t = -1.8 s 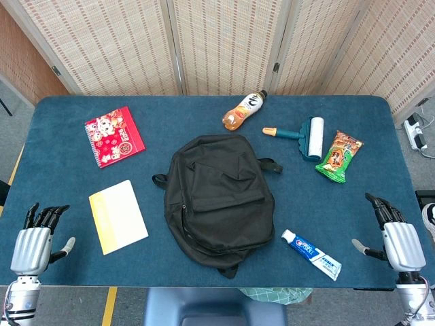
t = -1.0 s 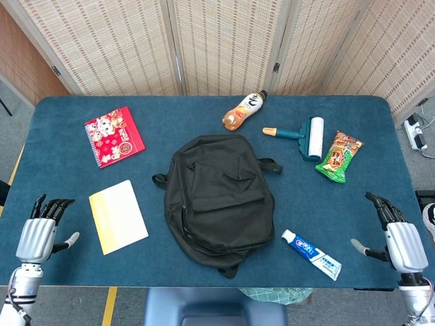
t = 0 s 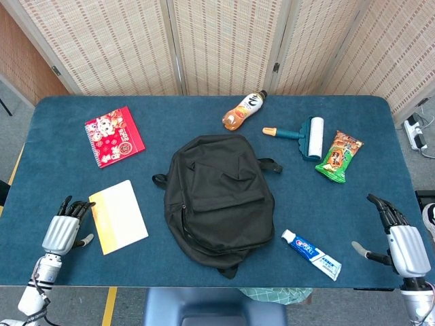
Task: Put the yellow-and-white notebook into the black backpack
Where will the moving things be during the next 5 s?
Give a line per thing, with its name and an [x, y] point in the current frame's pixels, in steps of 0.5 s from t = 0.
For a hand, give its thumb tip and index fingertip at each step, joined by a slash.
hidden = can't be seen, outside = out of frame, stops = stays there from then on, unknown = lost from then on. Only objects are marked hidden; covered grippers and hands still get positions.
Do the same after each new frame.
yellow-and-white notebook: [118, 217] [121, 217] [123, 215] [128, 212] [134, 209] [142, 202] [146, 197] [146, 197] [145, 197] [145, 197] [140, 198]
left robot hand: [92, 235]/[96, 203] [103, 236]/[107, 209] [106, 235]/[112, 209] [112, 233]/[119, 207] [120, 229]/[125, 205] [130, 221]/[135, 198] [136, 214]/[145, 194] [139, 216]/[148, 197] [141, 218]/[148, 201] [143, 217]/[146, 206] [136, 218]/[138, 210]
right robot hand: [352, 242]/[368, 196] [353, 242]/[369, 196] [354, 243]/[370, 196] [356, 243]/[372, 197] [358, 243]/[376, 197] [361, 243]/[379, 197] [361, 242]/[379, 196] [360, 242]/[379, 196] [359, 242]/[378, 196] [359, 242]/[377, 196] [357, 241]/[374, 195]

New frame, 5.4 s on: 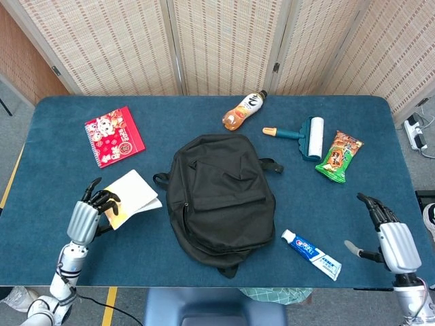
yellow-and-white notebook: [128, 200] [122, 205] [121, 207] [122, 209] [122, 209] [123, 210] [134, 218] [167, 233] [190, 240] [195, 234] [192, 229]
black backpack: [220, 202] [220, 202] [220, 202] [220, 202] [220, 202] [219, 202] [218, 201] [214, 200] [203, 199] [195, 199] [192, 200]
left robot hand: [116, 222]/[117, 214] [112, 229]/[111, 223] [111, 233]/[109, 227] [111, 235]/[109, 228] [110, 236]/[108, 229] [110, 236]/[109, 229] [119, 242]/[118, 237] [147, 253]/[148, 250] [171, 257]/[173, 255] [179, 249]/[182, 246] [182, 245]/[186, 241]
right robot hand: [345, 242]/[358, 195] [298, 244]/[291, 205] [259, 245]/[246, 214] [255, 247]/[241, 217] [252, 238]/[240, 214] [246, 228]/[236, 211] [231, 206]/[225, 191] [210, 185]/[205, 169] [194, 182]/[190, 166] [187, 189]/[183, 170] [185, 193]/[181, 171]

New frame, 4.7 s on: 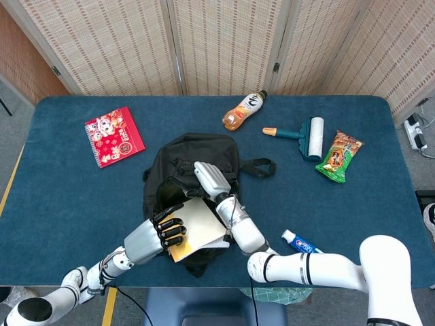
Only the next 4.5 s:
yellow-and-white notebook: [193, 230] [191, 229] [192, 225] [192, 219] [192, 209] [193, 204] [196, 205] stops
left robot hand: [179, 244]/[183, 240] [184, 246]/[188, 242] [186, 243]/[192, 239] [189, 235]/[194, 229] [192, 222]/[194, 215] [191, 217]/[195, 206] [187, 224]/[195, 201] [175, 232]/[188, 205] [145, 236]/[146, 208] [119, 230]/[116, 200]
right robot hand: [186, 194]/[182, 173] [185, 192]/[181, 170] [183, 195]/[179, 172] [186, 199]/[181, 176] [185, 205]/[180, 181] [188, 208]/[182, 183] [192, 205]/[186, 181] [196, 200]/[190, 178] [199, 203]/[192, 180] [205, 230]/[200, 183]

